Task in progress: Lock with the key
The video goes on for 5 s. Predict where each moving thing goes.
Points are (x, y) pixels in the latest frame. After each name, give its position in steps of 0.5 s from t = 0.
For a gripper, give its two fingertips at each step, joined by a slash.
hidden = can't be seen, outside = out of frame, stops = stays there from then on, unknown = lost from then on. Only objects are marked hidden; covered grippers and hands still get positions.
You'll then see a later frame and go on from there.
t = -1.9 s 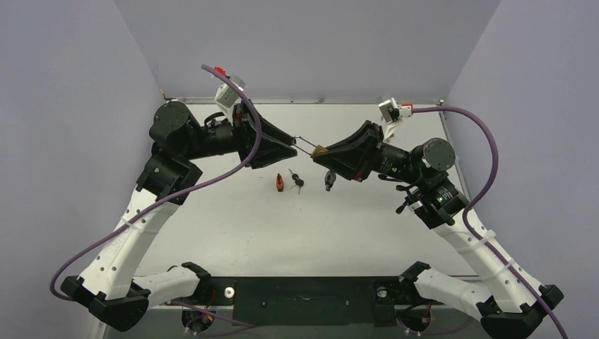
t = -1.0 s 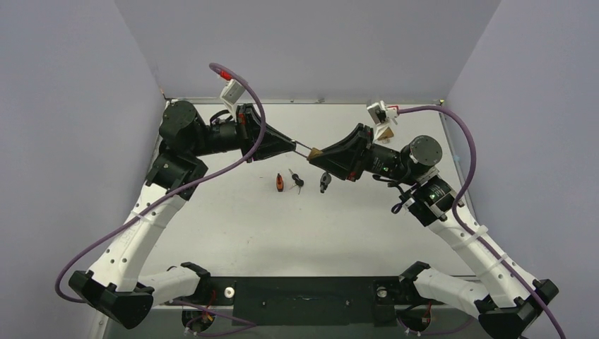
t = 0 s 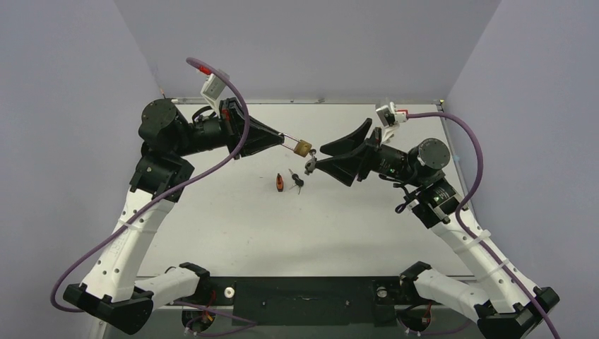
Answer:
small brass padlock: (297, 144) (298, 150) (298, 150) (295, 148) (299, 148) (290, 188) (282, 199) stops
key with grey figure charm: (311, 163) (310, 165) (312, 171) (313, 176) (327, 176) (320, 179) (312, 193) (305, 201) (302, 207) stops
robot's left gripper: (283, 137)/(283, 137) (285, 141)/(285, 141) (285, 142)/(285, 142) (282, 139)/(282, 139) (288, 138)/(288, 138) (280, 190)/(280, 190) (279, 198)/(279, 198) (282, 196)/(283, 196) (285, 192)/(289, 192) (282, 174)/(291, 174) (275, 169)/(288, 169)
robot's right gripper: (317, 162)/(320, 150) (310, 158)/(311, 151) (309, 160)/(310, 158) (314, 161)/(314, 161) (325, 163)/(325, 163) (318, 173)/(318, 173) (308, 188)/(308, 188) (301, 193)/(301, 193) (299, 198)/(301, 199) (309, 180)/(322, 184) (388, 147)/(402, 162)

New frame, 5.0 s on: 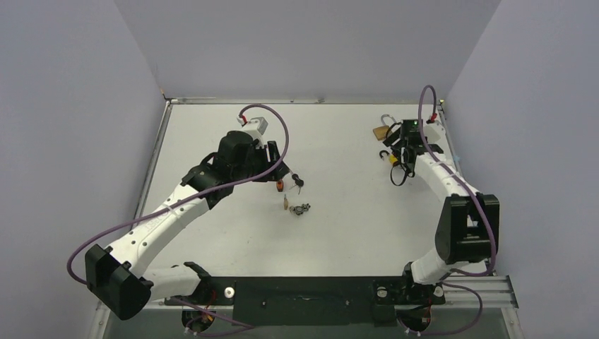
yellow padlock: (395, 158) (395, 158) (394, 160) (389, 162) (371, 159) (352, 162) (339, 162) (335, 160) (335, 159) stops
robot's left gripper: (275, 169)/(287, 169) (272, 167)/(284, 167) (272, 167)/(284, 167) (280, 168)/(291, 167) (302, 157)/(312, 158) (318, 161)/(327, 162) (322, 159)/(328, 160) (326, 158)/(329, 159) (326, 160)/(328, 160) (326, 159)/(326, 159) (319, 157)/(319, 157)
robot's right gripper: (391, 145)/(404, 160) (397, 146)/(407, 161) (396, 153)/(403, 163) (394, 161)/(399, 168) (374, 151)/(381, 156) (351, 152)/(359, 154) (340, 148)/(349, 150) (339, 147)/(348, 148) (338, 147)/(347, 148) (336, 145)/(356, 147) (345, 143)/(365, 134)

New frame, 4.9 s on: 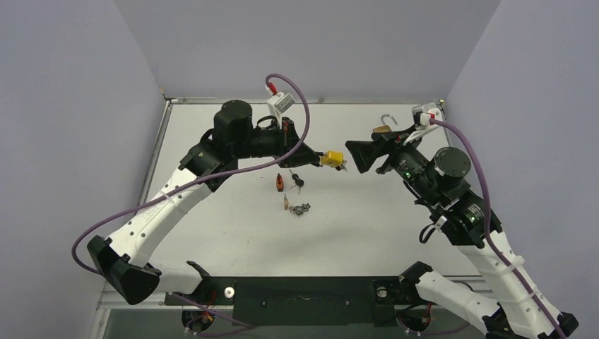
robot's left gripper: (320, 157)/(320, 158) (315, 154)/(315, 154) (313, 155)/(313, 155) (313, 154)/(313, 155) (309, 151)/(310, 157) (305, 151)/(305, 157) (304, 154)/(304, 160) (305, 157)/(305, 158) (309, 157)/(309, 157) (313, 156)/(313, 156) (313, 152)/(313, 152)
robot's right gripper: (347, 141)/(368, 134) (328, 164)/(335, 144) (327, 167)/(329, 154) (326, 162)/(328, 156) (325, 165)/(326, 158) (326, 167)/(327, 161) (326, 167)/(327, 161) (327, 168)/(329, 162) (328, 167)/(329, 161) (327, 165)/(328, 160) (323, 159)/(324, 154)

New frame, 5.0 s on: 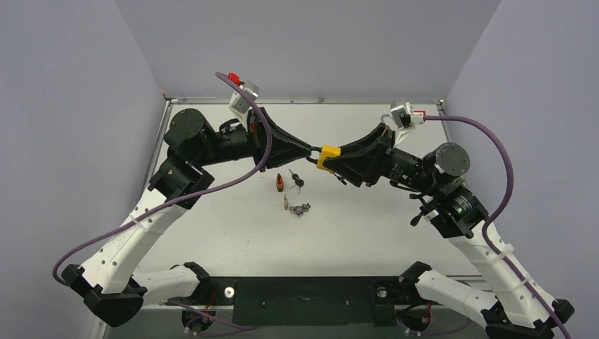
yellow padlock: (325, 157) (325, 155) (328, 152) (324, 152) (316, 154) (314, 158) (316, 159) (316, 159) (311, 156) stops
robot's left gripper: (313, 152)/(313, 152) (315, 149)/(315, 149) (320, 147)/(320, 147) (318, 142)/(318, 143) (311, 156)/(313, 161) (304, 149)/(306, 153) (305, 149)/(306, 154) (307, 153)/(307, 153) (301, 146)/(301, 146) stops
robot's right gripper: (322, 159)/(324, 154) (322, 156)/(323, 151) (323, 153)/(325, 148) (322, 149)/(324, 144) (315, 156)/(316, 151) (313, 160)/(315, 155) (316, 161)/(318, 156) (316, 161)/(318, 156) (324, 156)/(331, 144) (327, 158)/(330, 151) (322, 160)/(323, 157)

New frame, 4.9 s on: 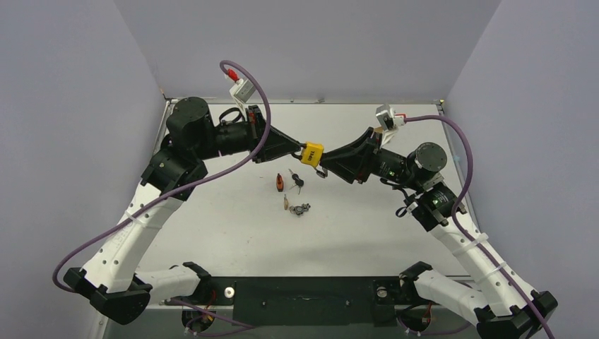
yellow padlock: (309, 155) (302, 150) (291, 157) (284, 225) (286, 231) stops
silver keys on a ring: (324, 164) (321, 160) (328, 172) (316, 212) (301, 228) stops
robot's left gripper: (300, 145)/(300, 145) (293, 140)/(293, 140) (283, 149)/(283, 149) (283, 216)/(283, 216) (284, 221)/(284, 221) (284, 219)/(289, 220) (284, 201)/(293, 202) (278, 176)/(290, 177) (277, 168)/(288, 169) (281, 164)/(292, 164) (284, 164)/(295, 164)
robot's right gripper: (322, 160)/(323, 157) (324, 160)/(324, 160) (330, 172)/(330, 172) (315, 210)/(315, 210) (302, 227)/(302, 227) (300, 226)/(307, 226) (321, 189)/(334, 192) (380, 122)/(395, 135) (380, 112)/(395, 123) (380, 123)/(391, 131) (379, 130)/(386, 134)

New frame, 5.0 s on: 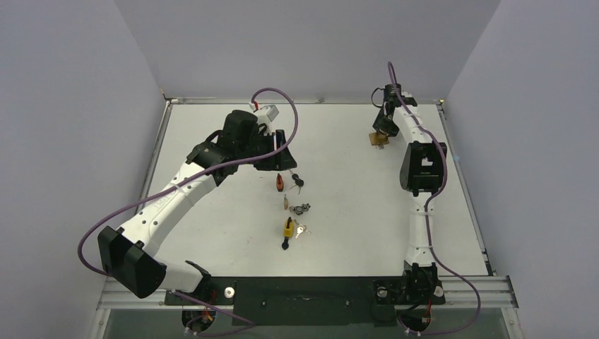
large brass padlock: (380, 135) (372, 143) (359, 176) (356, 185) (356, 185) (356, 186) (354, 187) (348, 189) (344, 180) (331, 173) (316, 164)
robot's left gripper: (284, 164)/(295, 164) (283, 161)/(294, 161) (283, 163)/(293, 163) (283, 164)/(294, 164) (282, 163)/(292, 163) (282, 163)/(292, 163) (282, 167)/(292, 166) (295, 167)/(304, 165) (308, 154)/(317, 153) (316, 133)/(321, 137) (314, 149)/(313, 157)
robot's right gripper: (378, 131)/(385, 134) (371, 139)/(376, 140) (358, 170)/(364, 171) (356, 168)/(368, 170) (357, 164)/(368, 166) (353, 172)/(363, 173) (350, 176)/(356, 177) (352, 180)/(352, 180) (347, 173)/(347, 173) (333, 164)/(333, 164) (318, 155)/(318, 155)

